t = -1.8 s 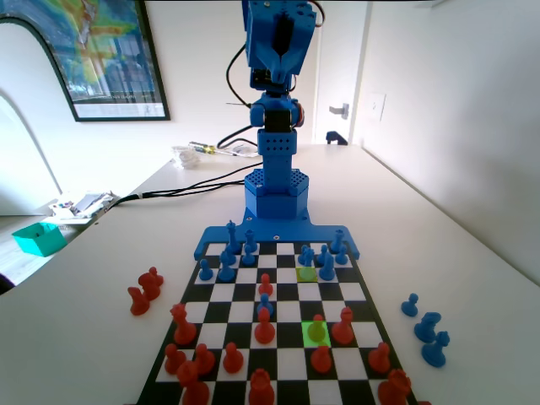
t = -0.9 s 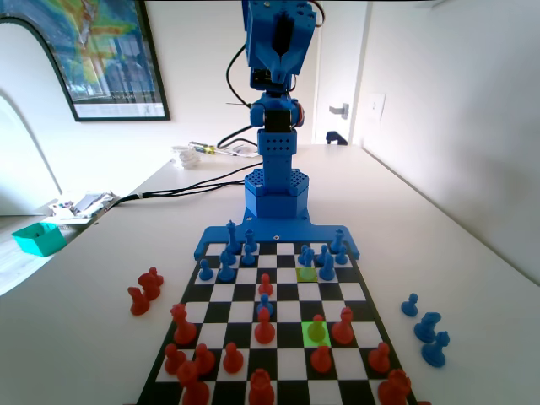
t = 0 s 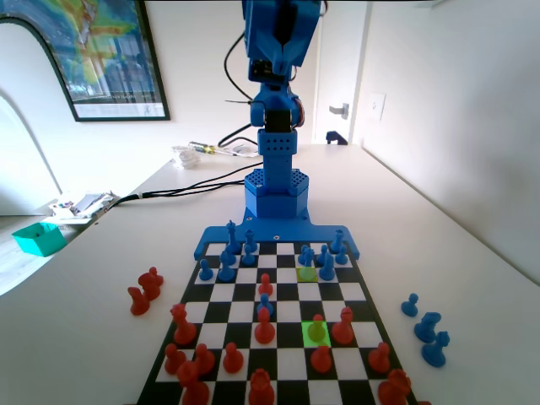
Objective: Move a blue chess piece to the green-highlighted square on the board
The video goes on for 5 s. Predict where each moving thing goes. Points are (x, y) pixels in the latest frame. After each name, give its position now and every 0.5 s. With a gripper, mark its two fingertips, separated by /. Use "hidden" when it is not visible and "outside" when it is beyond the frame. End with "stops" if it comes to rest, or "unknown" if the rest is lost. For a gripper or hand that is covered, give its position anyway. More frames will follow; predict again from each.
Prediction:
red chess pawn: (317, 329) (317, 329) (317, 329) (317, 329) (317, 329) (317, 329) (317, 329) (317, 329) (315, 327) (294, 309) (189, 295)
gripper: (273, 95)/(273, 95) (264, 129)/(264, 129) (272, 212)/(273, 212) (290, 292)/(296, 293) (302, 332)/(317, 336) (306, 341)/(323, 346) (308, 341)/(324, 346) (306, 340)/(318, 344) (308, 342)/(310, 343) (288, 331)/(291, 332) (142, 262)/(143, 264)

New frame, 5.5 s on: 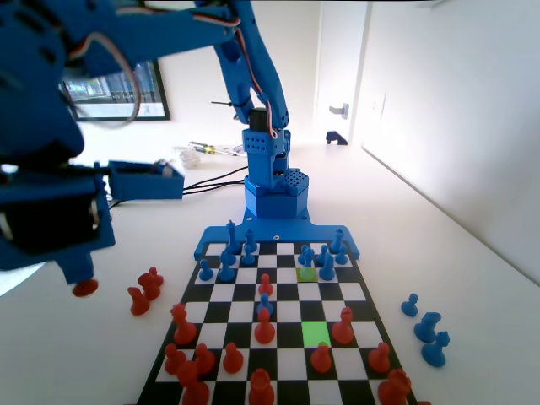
red chess pawn: (84, 282) (138, 303) (139, 314) (140, 321) stops
gripper: (89, 295)/(89, 296) (138, 314)/(139, 316) (126, 335)/(126, 336) (134, 335)/(140, 347) (138, 312)/(143, 318) (223, 267)/(231, 269) (299, 261)/(311, 262) (311, 264)/(324, 265) (304, 270)/(318, 272) (301, 274)/(316, 275) (297, 275)/(311, 276)

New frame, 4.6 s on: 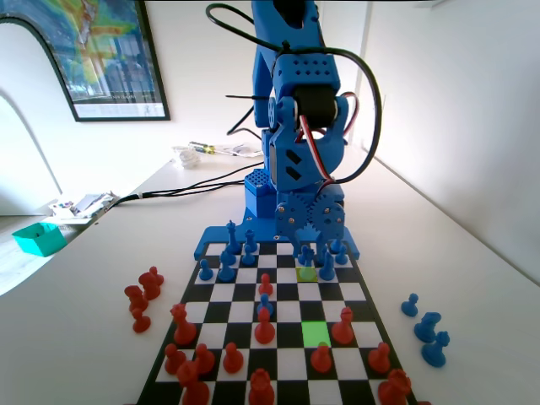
blue chess queen: (307, 266) (307, 266) (307, 266) (307, 266) (307, 270) (310, 291) (313, 308) (315, 316) (317, 324) stops
gripper: (301, 275)/(316, 276) (298, 276)/(311, 278) (301, 280)/(312, 281) (301, 279)/(305, 279) (301, 284)/(306, 285) (302, 309)/(307, 310) (308, 333)/(314, 335) (315, 341)/(321, 343) (315, 345)/(328, 349) (308, 341)/(328, 346) (308, 297)/(322, 299)

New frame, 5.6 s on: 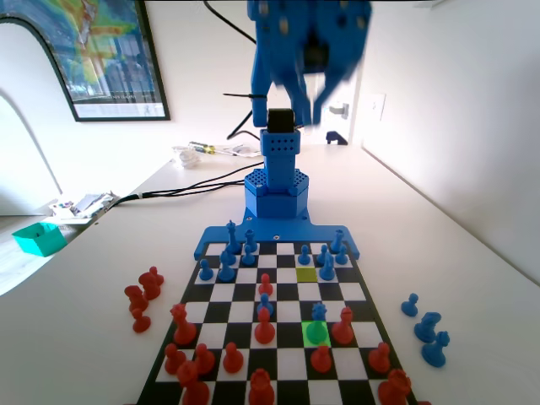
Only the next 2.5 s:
gripper: (304, 169)/(304, 169) (297, 66)/(297, 66) (281, 87)/(281, 87) (275, 115)/(275, 115) (271, 107)/(272, 107) (271, 107)/(271, 107)

